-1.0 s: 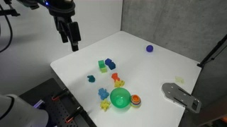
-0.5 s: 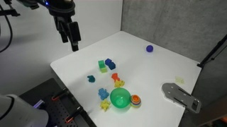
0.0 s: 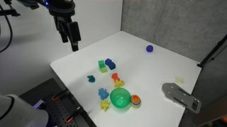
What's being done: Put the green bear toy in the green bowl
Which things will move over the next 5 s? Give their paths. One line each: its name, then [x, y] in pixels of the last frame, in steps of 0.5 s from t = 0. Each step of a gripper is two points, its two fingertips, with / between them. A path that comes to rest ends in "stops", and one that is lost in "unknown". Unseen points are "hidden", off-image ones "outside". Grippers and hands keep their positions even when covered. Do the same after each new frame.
gripper: [75, 52]/[66, 44] [76, 51]/[67, 44] [88, 51]/[78, 44] [98, 57]/[88, 51] [100, 64]/[91, 57] [100, 64]/[92, 58] [98, 69]/[92, 62] [98, 74]/[93, 66] [96, 79]/[90, 71] [94, 81]/[89, 74] [92, 80]/[90, 77]

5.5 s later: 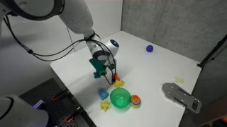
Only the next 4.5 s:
dark green bear toy: [97, 75] [107, 74] hidden hidden hidden hidden [121, 100] stops
gripper: [98, 75]/[96, 74] [109, 76]/[108, 74] [120, 88]/[119, 86] [122, 98]/[121, 95] [122, 99]/[121, 97] [121, 99]/[120, 96] [122, 96]/[118, 86] [122, 79]/[116, 69] [118, 65]/[110, 58] [111, 55]/[103, 48]

